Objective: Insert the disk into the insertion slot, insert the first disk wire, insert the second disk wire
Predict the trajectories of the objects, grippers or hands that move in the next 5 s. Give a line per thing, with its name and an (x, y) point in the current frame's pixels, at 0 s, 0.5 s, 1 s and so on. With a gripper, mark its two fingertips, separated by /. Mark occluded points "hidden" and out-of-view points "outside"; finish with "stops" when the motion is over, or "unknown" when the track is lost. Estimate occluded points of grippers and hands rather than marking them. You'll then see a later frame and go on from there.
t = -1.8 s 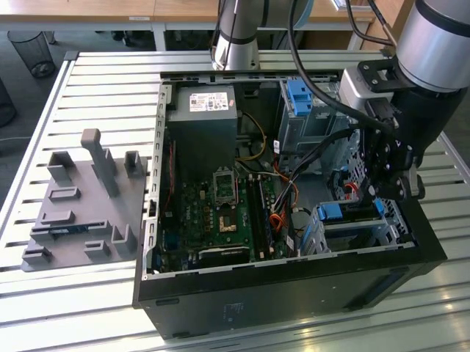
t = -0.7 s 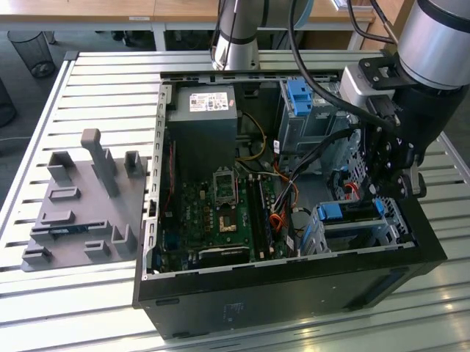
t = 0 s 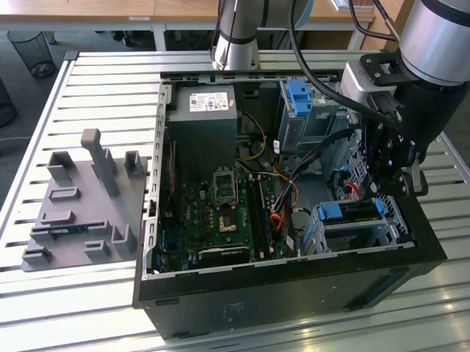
gripper: (374, 186)/(374, 186) (375, 184)/(375, 185) (375, 183)/(376, 183) (365, 185)/(365, 185) (359, 186)/(360, 186) (355, 186)/(355, 186) (354, 184)/(354, 184) (351, 180)/(351, 180) (349, 176)/(349, 177) (347, 172)/(347, 172) (346, 169)/(346, 169)

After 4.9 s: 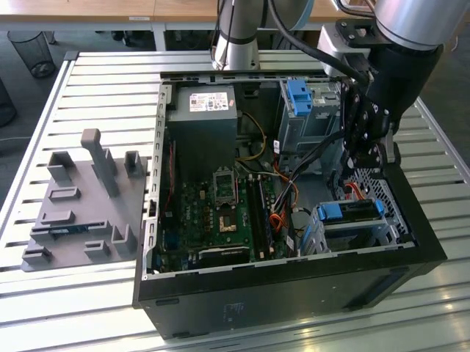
gripper: (346, 170)/(346, 170) (345, 168)/(345, 168) (343, 167)/(345, 170) (342, 168)/(345, 172) (341, 167)/(345, 175) (340, 167)/(344, 175) (339, 168)/(344, 176) (339, 168)/(343, 176) (339, 167)/(343, 175) (338, 164)/(342, 172) (338, 163)/(342, 171)

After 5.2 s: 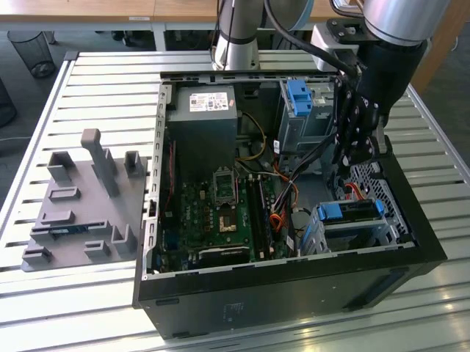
gripper: (338, 163)/(342, 171) (337, 165)/(342, 172) (337, 167)/(342, 175) (338, 170)/(341, 175) (339, 172)/(340, 175) (339, 172)/(340, 175) (339, 173)/(340, 175) (338, 172)/(342, 179) (339, 174)/(342, 181) (339, 176)/(343, 182) (341, 178)/(342, 180)

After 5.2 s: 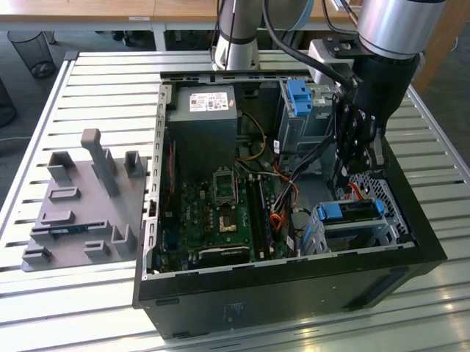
gripper: (341, 178)/(342, 180) (342, 176)/(343, 178) (342, 176)/(344, 178) (341, 173)/(342, 176) (344, 179)/(345, 182) (346, 184)/(347, 186) (347, 184)/(348, 187) (347, 185)/(349, 188) (350, 189)/(351, 191) (352, 194)/(354, 196) (354, 194)/(356, 196)

